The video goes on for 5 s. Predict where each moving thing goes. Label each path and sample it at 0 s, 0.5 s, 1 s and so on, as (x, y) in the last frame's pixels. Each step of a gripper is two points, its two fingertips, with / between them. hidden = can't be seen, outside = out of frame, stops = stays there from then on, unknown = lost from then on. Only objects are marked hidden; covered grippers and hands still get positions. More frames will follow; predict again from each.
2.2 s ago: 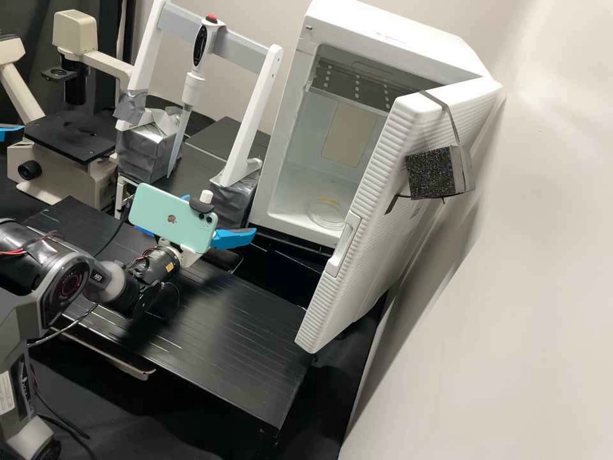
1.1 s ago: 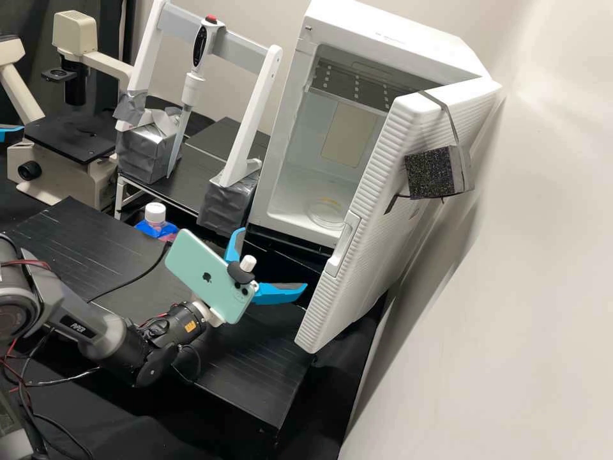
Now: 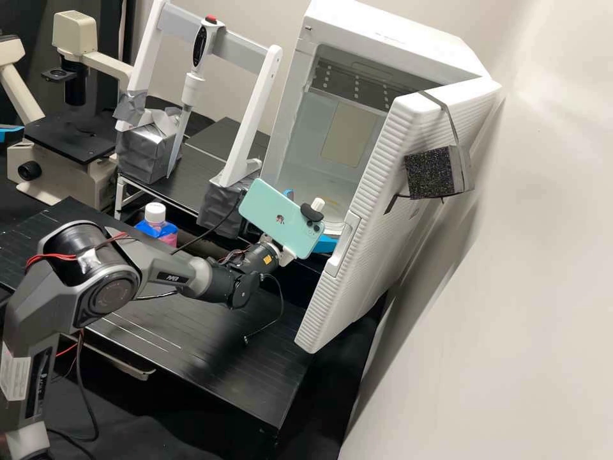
clear petri dish: (328, 213) (328, 213) (328, 213) (328, 213) (328, 213) (328, 213) (328, 213) (328, 213) (327, 212) (325, 211) (316, 228)
robot's right gripper: (353, 241)/(294, 193) (356, 242)/(298, 198) (353, 247)/(297, 205) (364, 239)/(304, 203) (362, 233)/(303, 195) (359, 234)/(301, 197) (344, 219)/(310, 199) (343, 221)/(309, 200) (342, 221)/(308, 201) (342, 221)/(308, 200) (341, 237)/(307, 211)

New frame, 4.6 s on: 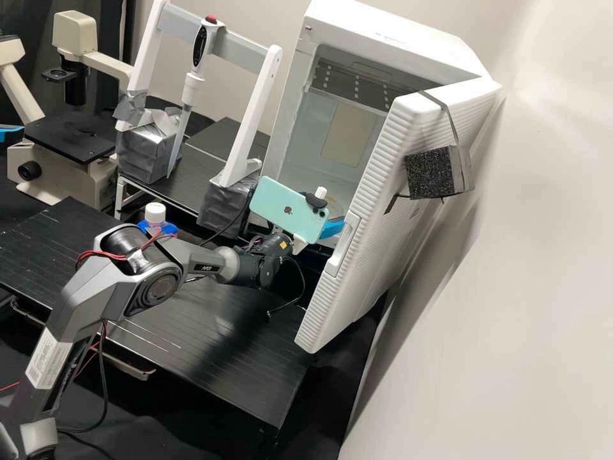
clear petri dish: (325, 211) (314, 233) (225, 189) (143, 140) (98, 90) hidden hidden hidden hidden hidden hidden
robot's right gripper: (342, 223)/(308, 202) (339, 246)/(306, 218) (285, 236)/(245, 206) (174, 143)/(119, 133) (129, 88)/(75, 83) (112, 85)/(62, 85) (114, 90)/(67, 95) (114, 103)/(68, 109) (112, 127)/(68, 135) (102, 122)/(59, 129) (108, 119)/(65, 123)

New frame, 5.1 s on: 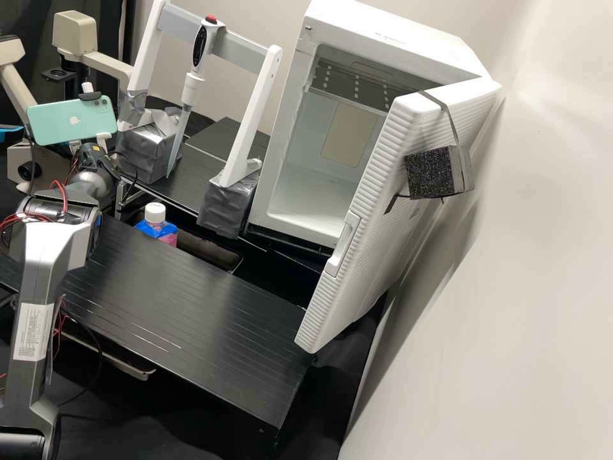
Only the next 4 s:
robot's right gripper: (106, 118)/(63, 122) (98, 108)/(55, 112) (101, 117)/(58, 121) (100, 117)/(58, 121) (96, 116)/(53, 120) (111, 121)/(38, 127) (113, 122)/(39, 127) (120, 115)/(43, 119) (128, 110)/(49, 120)

